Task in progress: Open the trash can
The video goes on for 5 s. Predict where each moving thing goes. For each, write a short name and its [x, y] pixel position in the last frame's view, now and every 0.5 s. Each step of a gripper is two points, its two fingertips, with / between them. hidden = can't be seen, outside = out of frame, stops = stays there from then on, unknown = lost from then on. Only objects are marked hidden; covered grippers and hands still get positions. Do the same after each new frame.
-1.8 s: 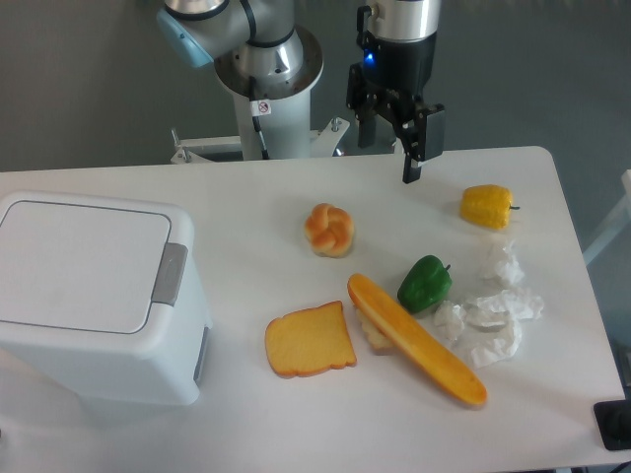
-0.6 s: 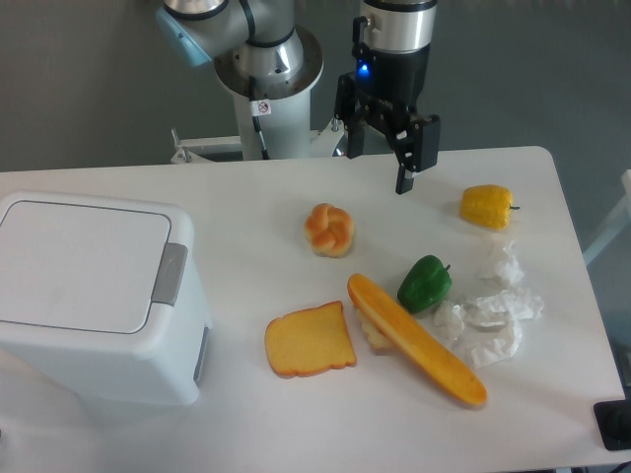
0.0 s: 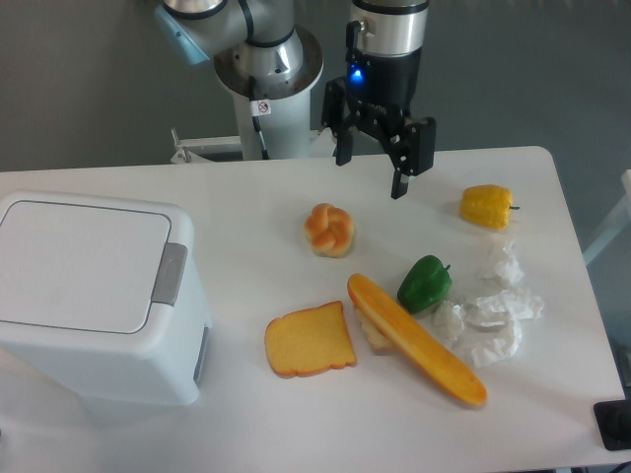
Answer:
gripper: [392, 196]/[342, 165] [376, 209]/[317, 182] [371, 221]/[306, 199] [343, 236]/[270, 220] [326, 246]/[251, 232] [316, 251]/[243, 239] [303, 258]/[230, 244] [295, 261]/[221, 247] [294, 260]/[221, 246] [293, 262]/[220, 247] [287, 269]/[214, 254]

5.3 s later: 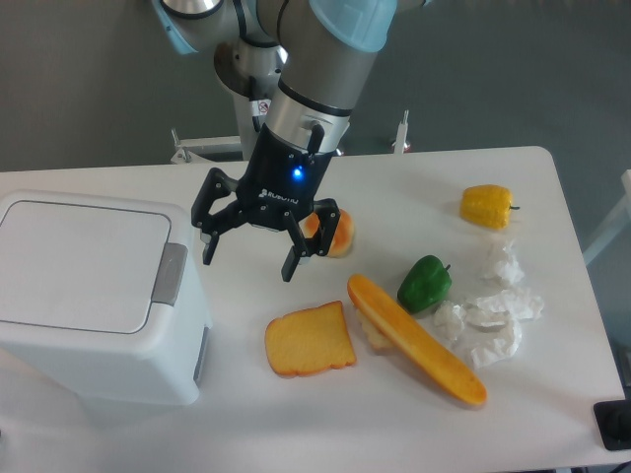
gripper: [283, 277]/[209, 261] [275, 282]/[202, 266] [272, 285]/[200, 269] [266, 288]/[193, 272] [261, 292]/[189, 274] [256, 294]/[185, 277] [257, 295]/[185, 278] [254, 298]/[183, 281] stops

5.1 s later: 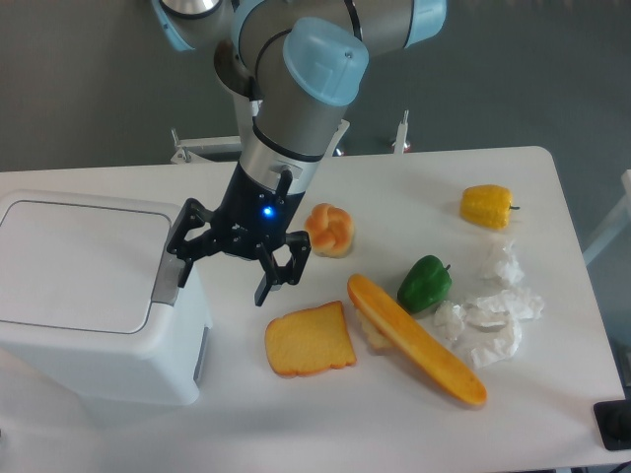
white trash can lid: [81, 266] [81, 266] [81, 266] [81, 266] [81, 266] [81, 266] [81, 266] [53, 247] [11, 222] [11, 232] [12, 238]

